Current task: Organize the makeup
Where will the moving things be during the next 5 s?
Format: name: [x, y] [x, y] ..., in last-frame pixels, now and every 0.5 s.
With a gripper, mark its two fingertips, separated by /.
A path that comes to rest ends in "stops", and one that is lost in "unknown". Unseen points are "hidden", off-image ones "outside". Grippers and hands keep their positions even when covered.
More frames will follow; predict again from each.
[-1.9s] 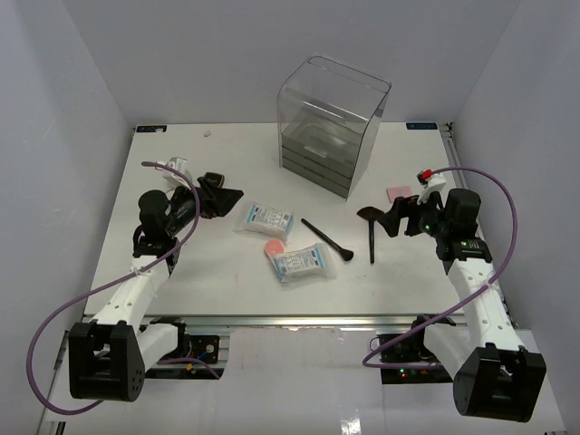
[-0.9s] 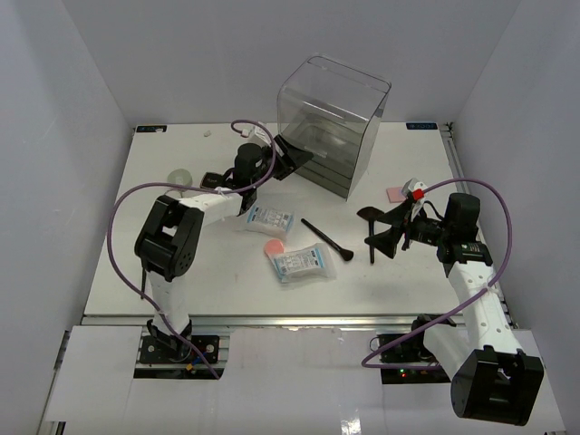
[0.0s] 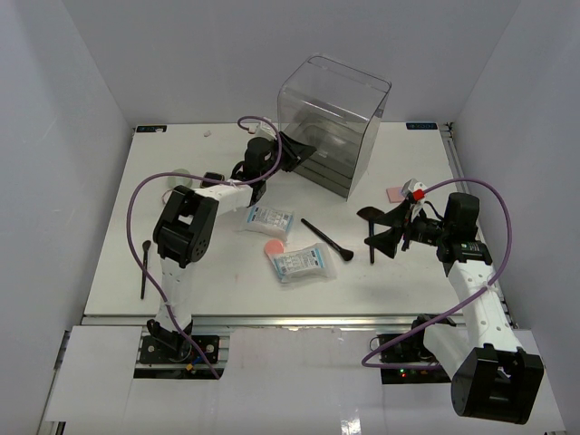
robot's left gripper: [311, 151]/[314, 148] [311, 152]/[312, 150] [303, 150]/[304, 149] [301, 147]/[302, 146] [300, 145]/[301, 144] [297, 144]/[297, 144] [292, 161]/[296, 156] [297, 154]/[301, 149] [300, 153]/[302, 150] [300, 152]/[300, 152] [295, 150]/[295, 149]
robot's right gripper: [364, 238]/[374, 220] [365, 238]/[374, 220] [364, 234]/[374, 216] [345, 181]/[358, 170] [339, 160]/[350, 157] [335, 154]/[340, 151] [340, 186]/[346, 174] [345, 194]/[351, 181] [345, 193]/[352, 179] [345, 190]/[354, 178] [344, 183]/[356, 174]

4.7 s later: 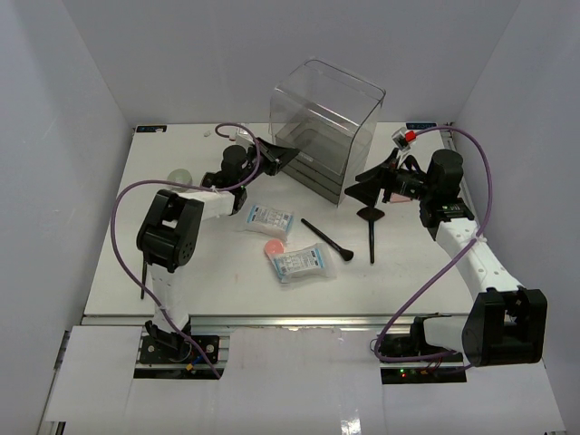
robot's left gripper: [298, 151]/[298, 151] [295, 150]/[295, 150] [295, 145]/[295, 145] [296, 146]/[296, 146] [294, 150]/[298, 142] [264, 171]/[279, 163] [208, 203]/[231, 190] [170, 202]/[195, 190] [158, 204]/[184, 195] [161, 207]/[181, 199] [167, 211]/[186, 202]
robot's right gripper: [345, 189]/[356, 177] [340, 180]/[351, 173] [334, 176]/[345, 171] [331, 165]/[337, 163] [333, 161]/[334, 160] [333, 159]/[333, 159] [334, 159]/[334, 159] [334, 162]/[334, 162] stops

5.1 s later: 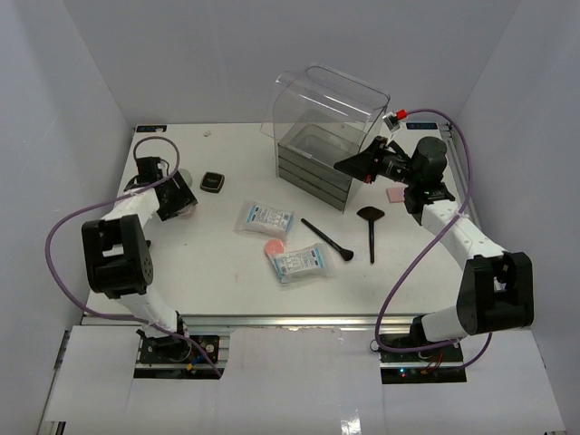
round pink powder jar: [186, 208] [247, 185] [304, 179] [312, 160] [317, 145] [319, 140] [327, 146] [345, 159] [349, 164] stops
robot's left gripper: [178, 212]/[196, 201] [242, 187]/[253, 179] [301, 182]/[313, 179] [307, 159]/[320, 159] [315, 149]/[328, 149] [314, 141]/[330, 141] [314, 144]/[333, 144] [314, 145]/[335, 145] [302, 177]/[323, 181] [217, 182]/[239, 172] [172, 183]/[194, 169]

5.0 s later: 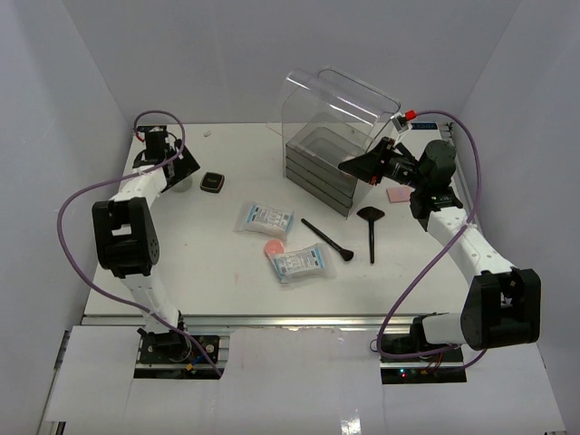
round pale green jar: [179, 179] [179, 179] [179, 179] [186, 180] [220, 176] [268, 163] [314, 150] stops
robot's left gripper: [173, 182]/[195, 168] [169, 187]/[192, 174] [170, 189]/[191, 178] [175, 191]/[195, 180] [229, 181]/[244, 172] [292, 173]/[305, 178] [309, 147]/[326, 158] [315, 144]/[334, 153] [315, 139]/[336, 150] [306, 155]/[328, 168] [263, 168]/[290, 175]

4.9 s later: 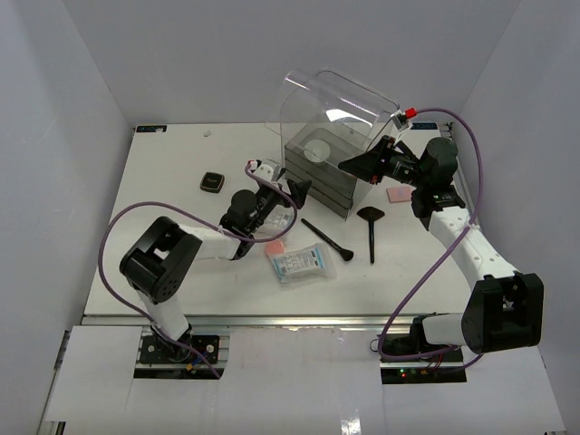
round pale green jar: [316, 150] [318, 141] [326, 138] [333, 143] [333, 152] [325, 155] [318, 153] [313, 152] stops
black square compact: [212, 182] hidden [212, 182] [212, 182] [211, 181] [227, 185] [286, 176] [321, 161] [332, 153] [332, 149] [333, 155]
robot's left gripper: [284, 168]/[309, 180] [202, 167]/[229, 164] [199, 178]/[224, 177] [200, 182]/[223, 183] [201, 182]/[221, 183] [217, 187]/[237, 184] [284, 179]/[297, 182] [316, 160]/[330, 168] [328, 149]/[344, 159] stops

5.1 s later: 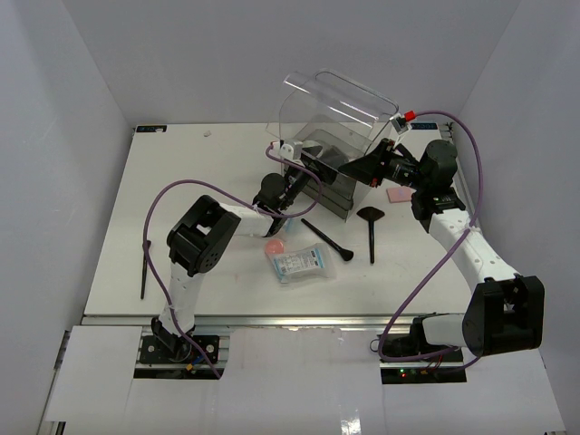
robot's left gripper: [323, 147]/[343, 156] [321, 151]/[341, 160] [297, 196]/[317, 205] [265, 176]/[290, 181] [255, 197]/[277, 199] [280, 208]/[293, 204] [303, 194]/[310, 188] [307, 190]/[313, 183] [308, 187]/[314, 181] [283, 187]/[297, 184] [281, 198]/[290, 192]
robot's right gripper: [338, 167]/[338, 167] [338, 167]/[338, 167] [339, 171]/[339, 171] [341, 201]/[353, 192] [352, 223]/[365, 210] [363, 228]/[366, 216] [371, 226]/[375, 216] [373, 224]/[377, 215] [374, 223]/[377, 214] [374, 226]/[377, 216] [374, 221]/[380, 212]

